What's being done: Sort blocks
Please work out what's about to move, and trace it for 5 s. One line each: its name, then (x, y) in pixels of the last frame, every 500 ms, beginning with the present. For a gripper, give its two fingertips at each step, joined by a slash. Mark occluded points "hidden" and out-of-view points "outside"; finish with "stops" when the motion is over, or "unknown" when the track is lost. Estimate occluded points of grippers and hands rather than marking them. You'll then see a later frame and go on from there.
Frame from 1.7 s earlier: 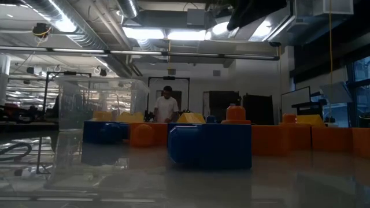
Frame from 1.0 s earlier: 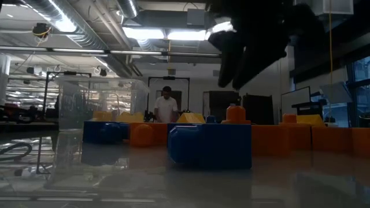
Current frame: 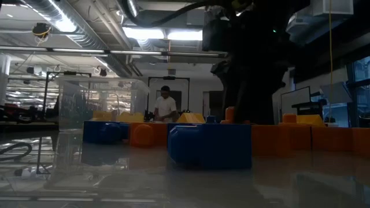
small orange block: (236, 126) (225, 102) (213, 77) (206, 62) hidden hidden hidden hidden hidden hidden hidden
robot's left gripper: outside outside outside outside outside outside outside outside (119, 39)/(106, 26) (120, 91)/(105, 87) (110, 129)/(91, 130)
robot's right gripper: (237, 126)/(226, 123) (227, 125)/(220, 122) (218, 102)/(213, 102) outside/(210, 9) outside outside outside outside outside outside outside

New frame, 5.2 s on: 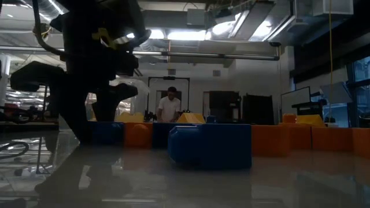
blue block: (104, 132) (109, 112) hidden hidden hidden hidden hidden hidden hidden hidden hidden
robot's left gripper: (105, 141)/(86, 144) (111, 122)/(99, 122) (132, 58)/(121, 54) outside outside outside outside outside outside outside outside
robot's right gripper: outside outside outside outside outside (242, 29)/(238, 32) (266, 80)/(263, 78) (281, 102)/(273, 101) (291, 118)/(281, 116) (291, 119)/(281, 118) (298, 123)/(287, 121)

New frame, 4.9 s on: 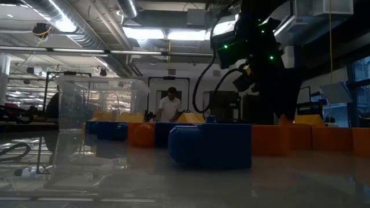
orange block: (292, 132) (292, 132) (283, 128) (273, 123) (255, 108) (236, 88) hidden hidden hidden hidden hidden
robot's right gripper: (293, 121)/(282, 119) (300, 125)/(289, 124) (296, 125)/(291, 124) (281, 121)/(276, 120) (257, 104)/(253, 104) (228, 58)/(224, 64) outside/(277, 2) outside outside outside outside

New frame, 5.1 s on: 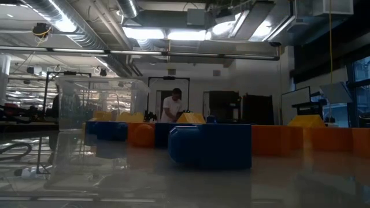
yellow block: (130, 122) (130, 122) (130, 122) (130, 122) (129, 123) (124, 123) (119, 127) hidden hidden hidden hidden
robot's left gripper: outside (139, 42)/(131, 34) (145, 58)/(139, 55) (132, 87)/(128, 86) (134, 103)/(128, 105) (131, 110)/(125, 114) (127, 114)/(120, 118) (125, 115)/(119, 118) (122, 122)/(116, 128) (121, 118)/(116, 125) (119, 123)/(113, 131)

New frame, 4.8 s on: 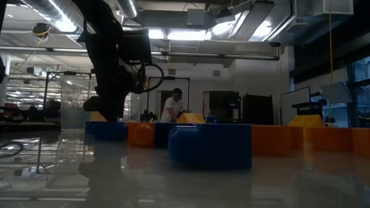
yellow block: hidden hidden hidden (136, 55) (120, 46) (113, 63) (111, 72) (106, 79) (105, 82) stops
robot's left gripper: (121, 117)/(116, 125) (118, 124)/(115, 129) (127, 109)/(127, 109) (134, 58)/(134, 58) (113, 50)/(113, 50) (106, 65)/(106, 65) (105, 73)/(108, 76) (101, 78)/(102, 80) (99, 82)/(100, 84) (102, 81)/(102, 84) (103, 77)/(102, 82)
robot's right gripper: outside outside outside outside outside (208, 33)/(201, 32) (191, 82)/(186, 81) (193, 107)/(187, 105) (202, 110)/(199, 108) stops

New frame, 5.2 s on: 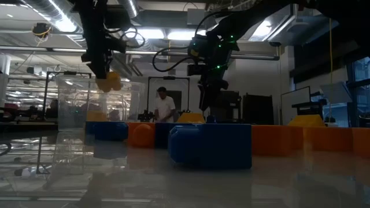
yellow block: (109, 82) (109, 80) (109, 78) (111, 80) (126, 73) (118, 86) (104, 105) (96, 117) stops
robot's left gripper: (108, 80)/(105, 83) (110, 71)/(107, 74) (104, 74)/(105, 77) (106, 80)/(107, 83) (121, 73)/(124, 75) (124, 71)/(127, 72) (118, 70)/(120, 71) (110, 64)/(112, 65) (103, 48)/(106, 49) (100, 50)/(102, 51) (100, 50)/(102, 51)
robot's right gripper: (203, 111)/(201, 109) (203, 110)/(201, 109) (203, 110)/(200, 109) (174, 81)/(173, 79) (142, 45)/(144, 43) (134, 58)/(138, 55) (138, 68)/(143, 64) (163, 63)/(164, 60) (200, 95)/(199, 93) (208, 105)/(208, 105) (209, 115)/(209, 114)

